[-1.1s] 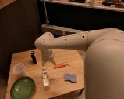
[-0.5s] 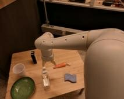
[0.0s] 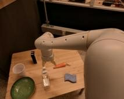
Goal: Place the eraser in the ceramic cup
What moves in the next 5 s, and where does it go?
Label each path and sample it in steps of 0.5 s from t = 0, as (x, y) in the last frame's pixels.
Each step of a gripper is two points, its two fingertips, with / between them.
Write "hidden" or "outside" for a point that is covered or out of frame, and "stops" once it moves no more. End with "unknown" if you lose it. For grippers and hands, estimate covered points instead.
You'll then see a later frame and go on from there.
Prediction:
black eraser: (34, 57) (34, 57) (34, 57) (34, 57) (34, 57) (34, 57) (34, 57) (34, 57) (34, 57) (34, 57) (27, 59)
robot's right gripper: (43, 65)/(55, 64) (43, 65)/(55, 64) (43, 65)/(55, 64) (43, 65)/(55, 64) (43, 61)/(54, 61) (35, 55)/(47, 54) (31, 49)/(42, 49) (30, 50)/(41, 50) (29, 53)/(39, 53) (32, 55)/(35, 54) (31, 53)/(31, 53)

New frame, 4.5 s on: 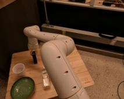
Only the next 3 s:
black eraser: (34, 57) (27, 59) (20, 60) (17, 62) (15, 64) (15, 64) (16, 63)
robot's right gripper: (32, 55)/(35, 54) (31, 53)/(31, 53) (21, 54)/(22, 54) (13, 62)/(14, 61) (14, 60)/(15, 59) (11, 60)/(17, 59) (7, 62)/(22, 56)

